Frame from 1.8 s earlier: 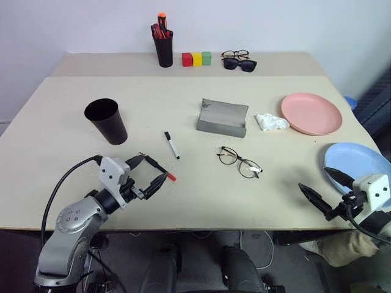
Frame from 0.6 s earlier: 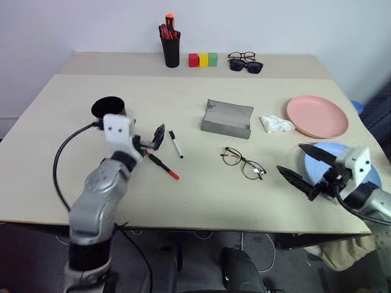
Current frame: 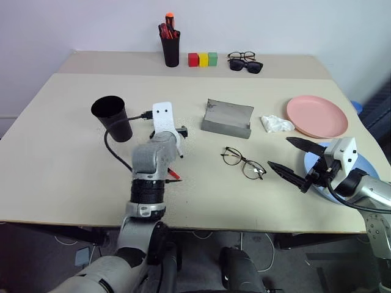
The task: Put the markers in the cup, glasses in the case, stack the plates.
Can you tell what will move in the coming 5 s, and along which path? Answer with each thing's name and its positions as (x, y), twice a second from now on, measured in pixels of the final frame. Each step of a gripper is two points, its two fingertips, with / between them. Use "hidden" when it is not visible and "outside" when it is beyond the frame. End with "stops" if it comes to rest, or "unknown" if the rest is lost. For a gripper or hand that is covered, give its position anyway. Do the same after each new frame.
white marker with black cap: (176, 144) (172, 100) (154, 60) (112, 65) hidden hidden hidden hidden hidden hidden hidden
red and black marker: (162, 165) (162, 165) (162, 165) (162, 165) (162, 165) (160, 165) (159, 165) (159, 165) (160, 165) (176, 131) (161, 75)
left gripper: (156, 133)/(183, 129) (163, 91)/(177, 89) (153, 50)/(157, 50) (109, 53)/(113, 53) (109, 67)/(125, 69) (136, 110)/(149, 121) (158, 152)/(157, 169) (163, 157)/(153, 173) (166, 163)/(159, 171) (181, 129)/(181, 132) (163, 73)/(166, 75)
right gripper: (267, 162)/(286, 138) (267, 156)/(287, 132) (264, 149)/(284, 125) (255, 146)/(273, 122) (253, 146)/(271, 121) (252, 147)/(269, 122) (251, 148)/(268, 123) (252, 148)/(270, 124) (253, 149)/(273, 125) (255, 146)/(274, 122) (254, 141)/(273, 117)

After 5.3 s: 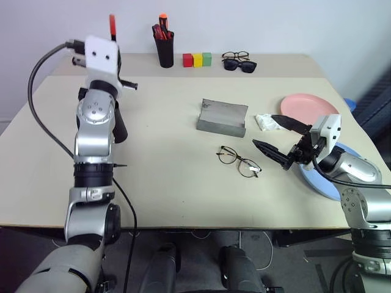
red and black marker: (115, 43) (84, 67) (92, 80) (99, 93) (107, 110) (107, 114) stops
left gripper: (113, 44)/(117, 45) (82, 67)/(87, 67) (90, 80)/(94, 80) (120, 82)/(128, 86) (166, 80)/(179, 92) (202, 111)/(205, 126) (217, 113)/(216, 125) (219, 115)/(219, 119) (213, 115)/(212, 124) (219, 110)/(218, 125) (226, 111)/(225, 126)
right gripper: (252, 140)/(271, 116) (247, 137)/(265, 113) (247, 137)/(264, 112) (247, 136)/(265, 112) (248, 136)/(267, 112) (261, 137)/(284, 114) (271, 141)/(299, 119) (272, 140)/(301, 119) (268, 136)/(295, 114) (264, 136)/(290, 115) (264, 141)/(290, 119)

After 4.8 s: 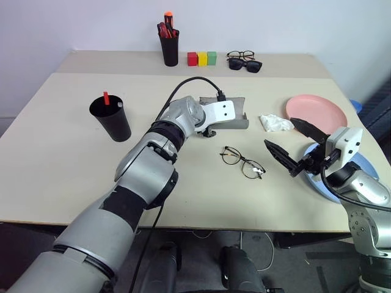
gray glasses case: (224, 114) (224, 114) (224, 115) (220, 115) (218, 116) (218, 118) (218, 120) (208, 121) (194, 139) (182, 153) (184, 173)
left gripper: (226, 110)/(225, 126) (225, 111)/(225, 126) (224, 112)/(225, 126) (223, 118)/(224, 123) (220, 120)/(221, 124) (217, 122)/(218, 126) (216, 123)/(216, 127) (201, 127)/(202, 131) (185, 147)/(186, 151) (170, 163)/(170, 167) (166, 186)/(167, 190)

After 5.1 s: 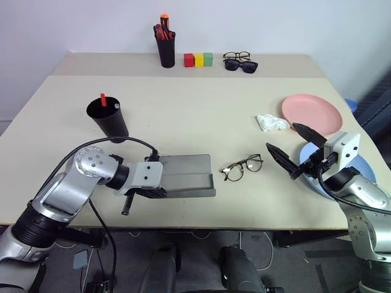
gray glasses case: (185, 177) (206, 151) (204, 151) (205, 157) (206, 157) (206, 156) (207, 156) (206, 156) (206, 156) (204, 156) (202, 156)
round thin-framed glasses: (243, 167) (256, 165) (256, 164) (256, 164) (257, 165) (256, 164) (258, 165) (257, 165) (257, 165) (251, 153) (244, 140)
left gripper: (166, 192)/(167, 195) (195, 164)/(197, 168) (193, 163)/(194, 167) (190, 170)/(190, 174) (190, 165)/(188, 183) (193, 154)/(193, 177) (180, 155)/(183, 179) (169, 167)/(174, 191) (169, 173)/(174, 197) (169, 173)/(176, 196) (170, 172)/(177, 196)
right gripper: (266, 143)/(292, 124) (273, 143)/(301, 124) (285, 161)/(313, 141) (298, 183)/(324, 161) (304, 193)/(330, 169) (283, 182)/(309, 163) (256, 173)/(275, 157) (253, 169)/(267, 156) (255, 164)/(263, 156) (249, 155)/(251, 151) (241, 141)/(242, 138)

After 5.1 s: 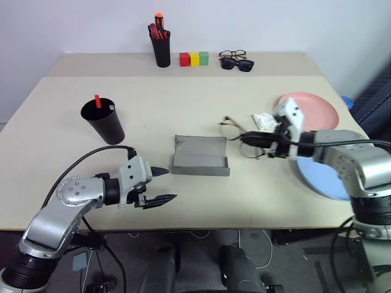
red and black marker: (103, 115) (106, 114) (109, 113) (112, 112) (112, 112) (110, 113) (112, 112) (111, 113) (108, 114) (105, 115) (104, 115)
gray glasses case: (201, 156) (203, 156) (205, 156) (208, 157) (207, 159) (206, 165) (206, 165) (206, 165) (204, 165) stops
round thin-framed glasses: (243, 137) (218, 146) (211, 153) (209, 156) (209, 158) hidden hidden hidden hidden hidden hidden
blue plate: (334, 171) (337, 172) (340, 173) (344, 175) (343, 175) (341, 174) (343, 174) (341, 167) (337, 130) (333, 94) (320, 100)
crumpled white tissue: (269, 122) (271, 122) (274, 123) (278, 124) (278, 124) (276, 123) (277, 124) (277, 124) (274, 123) (272, 122) (271, 121)
left gripper: (170, 172)/(178, 195) (164, 155)/(173, 177) (156, 134)/(168, 153) (160, 118)/(168, 128) (185, 134)/(188, 139) (204, 149)/(205, 152) (229, 144)/(231, 153) (247, 132)/(255, 159) (244, 130)/(253, 157) (241, 128)/(252, 155) (229, 126)/(242, 152)
right gripper: (239, 139)/(240, 135) (222, 151)/(228, 141) (223, 159)/(236, 142) (244, 175)/(258, 150) (252, 183)/(271, 156) (264, 176)/(290, 153) (295, 169)/(325, 160) (295, 167)/(317, 161) (299, 134)/(312, 129) (302, 102)/(308, 97) (286, 102)/(299, 92)

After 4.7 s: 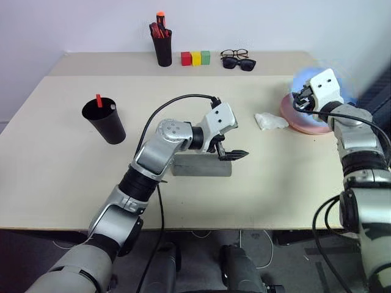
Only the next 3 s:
blue plate: (324, 96) (318, 102) (312, 107) (308, 110) (306, 109) (307, 110) (309, 111)
crumpled white tissue: (271, 121) (270, 121) (269, 120) (276, 114) (315, 88) (322, 102) (325, 109)
left gripper: (238, 126)/(249, 153) (223, 125)/(237, 151) (209, 124)/(224, 149) (202, 124)/(218, 148) (205, 123)/(222, 147) (207, 119)/(226, 141) (184, 134)/(202, 155)
right gripper: (293, 95)/(307, 84) (282, 106)/(294, 96) (271, 116)/(282, 109) (274, 117)/(279, 112) (310, 91)/(314, 87) (317, 98)/(324, 93) (307, 140)/(319, 132)

